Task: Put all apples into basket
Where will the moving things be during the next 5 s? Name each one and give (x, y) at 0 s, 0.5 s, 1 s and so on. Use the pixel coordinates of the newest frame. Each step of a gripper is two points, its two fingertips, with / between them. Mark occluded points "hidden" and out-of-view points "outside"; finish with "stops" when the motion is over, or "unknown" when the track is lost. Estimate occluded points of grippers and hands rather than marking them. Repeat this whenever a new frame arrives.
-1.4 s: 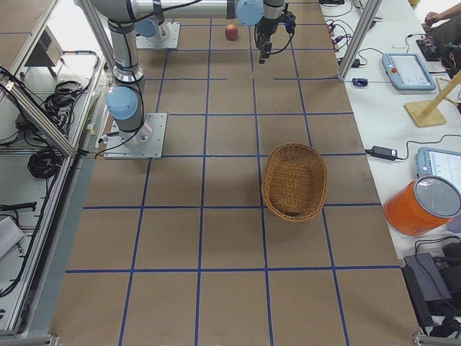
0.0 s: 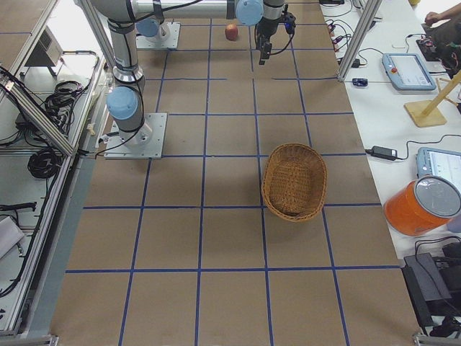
red-yellow apple: (231, 32) (231, 32) (231, 32) (231, 32) (237, 28) (243, 27) (251, 40) (256, 53) (255, 65) (254, 74) (254, 74)
left gripper: outside outside outside (233, 32)/(231, 27) (239, 29)/(236, 24) (245, 29)/(241, 24) (253, 42)/(247, 37) (259, 54)/(252, 49) (259, 59)/(251, 54) (259, 63)/(250, 58) outside

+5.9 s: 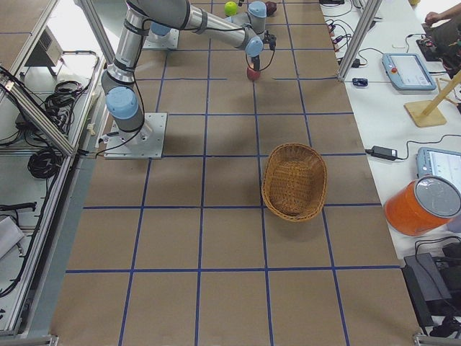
red-yellow apple: (254, 74) (254, 73) (255, 73) (258, 83) (267, 120) (276, 156) (280, 180) (281, 194) (281, 199) stops
green apple: (230, 9) (230, 9) (230, 9) (233, 10) (240, 13) (248, 17) (252, 33) (252, 60) hidden hidden (252, 71)
right gripper: (256, 74)/(253, 66) (258, 75)/(253, 67) (259, 76)/(254, 68) (262, 87)/(257, 78) (273, 124)/(265, 114) (284, 161)/(274, 149) (292, 185)/(279, 171) (297, 197)/(283, 181) (296, 173)/(285, 156) (294, 130)/(285, 113) (281, 90)/(274, 74)
left gripper: outside outside outside (232, 15)/(234, 7) (242, 18)/(240, 11) (251, 22)/(246, 14) (257, 38)/(248, 30) (258, 64)/(247, 56) (260, 62)/(249, 56) (263, 46)/(253, 43) outside

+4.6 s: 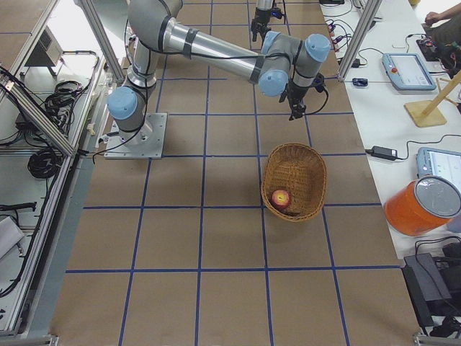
green apple: hidden (252, 71) (252, 71) (252, 71) (260, 74) (270, 77) (283, 124) (294, 171) (293, 180) (293, 184) (292, 186)
dark red apple: hidden hidden hidden hidden hidden (270, 8) (262, 10) (253, 14) (251, 31) (250, 55) (250, 68)
right gripper: (293, 119)/(285, 102) (277, 80)/(271, 65) (263, 67)/(259, 55) (258, 72)/(254, 63) (265, 78)/(261, 68) (274, 83)/(271, 71) (290, 130)/(282, 117) (303, 179)/(291, 163) (303, 177)/(291, 159) (303, 164)/(290, 146) (296, 144)/(285, 126)
left gripper: (264, 42)/(254, 40) outside outside outside outside (273, 11)/(266, 7) (265, 13)/(258, 9) (257, 17)/(249, 11) (256, 35)/(247, 29) (256, 58)/(245, 51) (256, 59)/(245, 54)

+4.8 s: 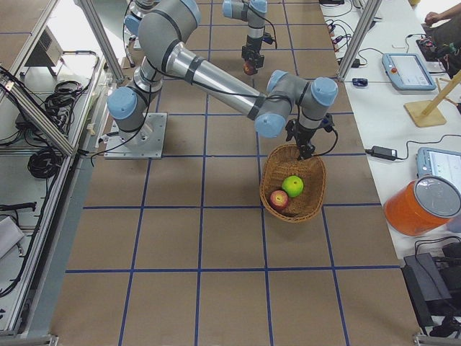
dark red apple: (250, 67) (250, 70) (250, 73) (250, 74) (250, 74) (250, 73) (254, 71) (274, 88) (290, 135) (294, 157) (296, 167)
right gripper: (303, 158)/(290, 139) (289, 129)/(281, 112) (275, 100)/(272, 85) (267, 90)/(262, 77) (260, 84)/(253, 73) (255, 78)/(245, 68) (258, 76)/(250, 66) (277, 96)/(272, 83) (294, 143)/(287, 129) (297, 154)/(289, 139) (299, 142)/(291, 126)
left gripper: (256, 70)/(244, 63) (257, 48)/(247, 43) (259, 26)/(249, 23) outside outside outside outside outside outside outside outside

